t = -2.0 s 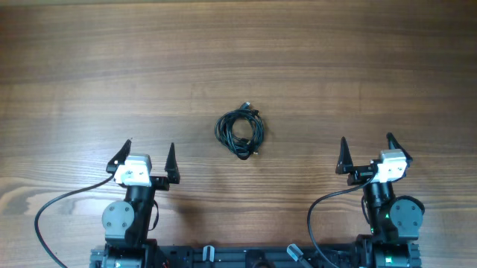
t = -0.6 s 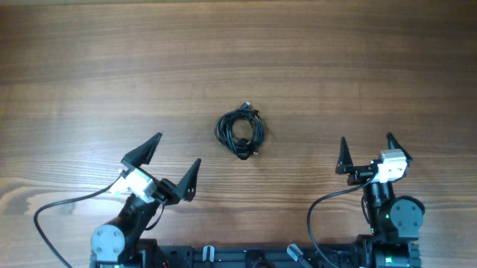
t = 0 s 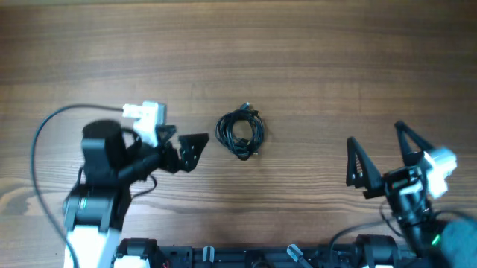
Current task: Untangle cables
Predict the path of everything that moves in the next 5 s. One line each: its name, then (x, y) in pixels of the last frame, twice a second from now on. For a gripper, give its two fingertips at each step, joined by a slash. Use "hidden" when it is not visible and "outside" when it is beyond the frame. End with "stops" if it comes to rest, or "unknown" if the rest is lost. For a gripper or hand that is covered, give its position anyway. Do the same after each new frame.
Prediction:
black cable 1: (240, 131) (240, 131) (241, 131) (247, 124) (254, 117) (257, 117) (256, 124) (258, 124) (259, 124) (258, 125) (255, 124)
black cable 2: (240, 132) (240, 132) (241, 132) (246, 120) (252, 107) (250, 105) (239, 118) (232, 122) (226, 125) (218, 131) (215, 132)
black cable 3: (240, 134) (240, 134) (241, 134) (247, 121) (252, 109) (251, 107) (240, 121) (234, 124) (227, 128) (219, 134) (216, 134)
robot's left gripper: (178, 127)/(208, 136) (215, 152)/(238, 142) (224, 136)/(238, 130) (247, 123)/(247, 123) (250, 85)/(250, 85) (254, 89)/(254, 89) (204, 98)/(204, 95) (187, 128)/(194, 118) (156, 133)/(172, 107) (157, 149)/(173, 123) (157, 157)/(175, 129)
robot's right gripper: (351, 137)/(396, 122) (306, 112)/(329, 105) (300, 116)/(324, 114) (298, 116)/(315, 114) (270, 117)/(286, 114) (274, 97)/(274, 97) (300, 85)/(313, 86) (272, 108)/(287, 109) (255, 129)/(276, 129) (225, 120)/(248, 116) (235, 102)/(239, 101)

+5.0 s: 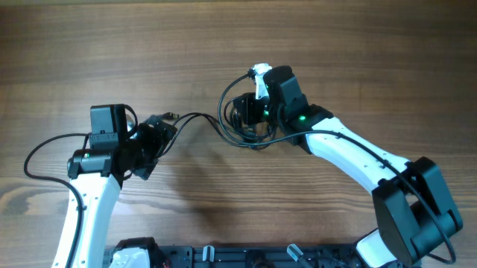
black cable 1: (255, 124) (256, 124) (268, 120) (310, 104) (351, 88) (355, 80) (303, 86) (250, 92) (241, 98) (242, 104) (220, 115)
robot's left gripper: (157, 157)/(175, 129) (157, 155)/(175, 125) (157, 155)/(175, 126) (166, 147)/(185, 121) (166, 147)/(185, 121) (172, 138)/(192, 117) (194, 98)/(205, 98) (199, 83)/(203, 81) (224, 75)/(255, 95) (241, 78)/(243, 80) (230, 64)/(230, 64)
robot's right gripper: (235, 102)/(239, 101) (211, 119)/(239, 113) (222, 103)/(222, 103) (264, 26)/(265, 26) outside outside outside outside outside (212, 6)/(212, 6) outside/(330, 7)

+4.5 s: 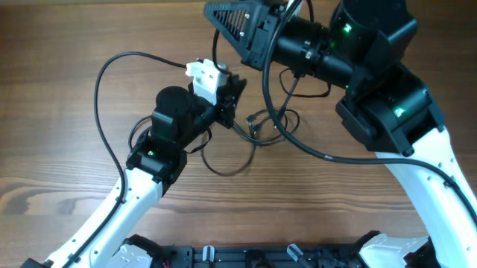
black cable 1: (242, 104) (220, 115) (198, 127) (175, 138) (162, 63) (142, 56) (58, 61) (79, 75) (93, 84) stops
robot's left gripper: (241, 78)/(243, 80) (230, 64)/(230, 64) (147, 32)/(148, 32) outside outside outside outside/(17, 5) (43, 96)/(67, 68) (33, 147)/(63, 120) (62, 106)/(78, 76) (41, 88)/(55, 59)
robot's right gripper: (212, 6)/(212, 6) outside/(330, 7) (321, 7)/(357, 30) (321, 12)/(358, 34) (321, 14)/(358, 36) (318, 20)/(354, 42) (313, 25)/(349, 46) (312, 28)/(348, 48) (304, 33)/(341, 50) (302, 35)/(340, 51) (289, 35)/(323, 51)

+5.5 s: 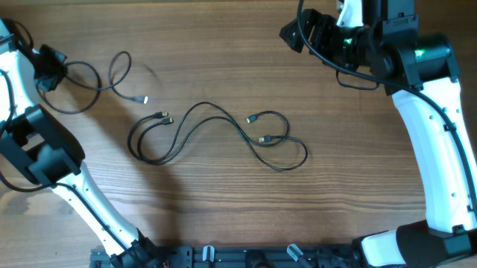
black cable 1: (92, 82) (86, 52) (78, 49) (75, 46) (72, 35) (74, 32) (76, 36) stops
black cable 2: (209, 132) (209, 132) (209, 132) (209, 132) (209, 132) (209, 132) (209, 132) (210, 132) (211, 132) (222, 111) (247, 58)
black cable 3: (223, 144) (223, 144) (223, 144) (223, 144) (223, 144) (223, 144) (223, 144) (223, 144) (224, 145) (232, 142) (250, 132)
robot's left gripper: (66, 70)/(66, 70) outside (73, 77)/(96, 51) (92, 94)/(112, 76) (99, 65)/(99, 65) (76, 38)/(95, 12) (145, 83)/(167, 63) (186, 97)/(216, 99) (178, 118)/(202, 121) (204, 107)/(204, 107) (216, 29)/(216, 29)
robot's right gripper: (283, 33)/(315, 49) (282, 33)/(315, 49) (283, 35)/(315, 51) (283, 40)/(316, 56) (283, 40)/(316, 56) (283, 42)/(316, 57) (286, 51)/(321, 65) (287, 59)/(323, 70) (287, 57)/(323, 68) stops

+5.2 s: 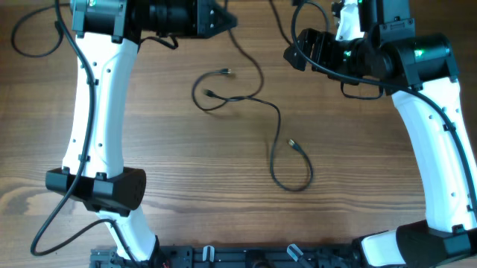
black cable 2: (257, 37) (279, 25) (230, 19) (97, 23) (40, 53) (32, 79) (39, 88) (32, 99) (39, 110) (45, 111) (46, 111)
black cable 3: (257, 128) (272, 141) stops
robot's left gripper: (238, 21)/(238, 21) outside outside outside outside outside outside outside (2, 85)/outside (33, 130)/(34, 101) (108, 125)/(126, 108)

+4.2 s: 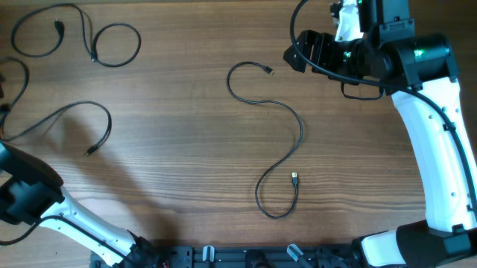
black cable 2: (45, 112) (45, 111) (46, 111) (46, 110) (56, 98) (61, 94) (63, 94) (63, 97) stops
robot's left gripper: (11, 104)/(4, 80) (73, 128)/(85, 102) (110, 124)/(126, 110) (107, 123)/(112, 118) (121, 91)/(122, 91) (118, 66)/(118, 66) (117, 79)/(122, 60) (113, 81)/(131, 53) (196, 104)/(226, 90) (197, 105)/(230, 96) (219, 101)/(251, 89)
robot's right gripper: (286, 56)/(322, 66) (286, 53)/(322, 63) (286, 54)/(322, 64) (286, 55)/(322, 65) (286, 55)/(322, 65) (286, 58)/(322, 68) (286, 58)/(322, 68) (286, 52)/(322, 62) (309, 47)/(349, 58) (306, 48)/(345, 62) (307, 53)/(347, 65)

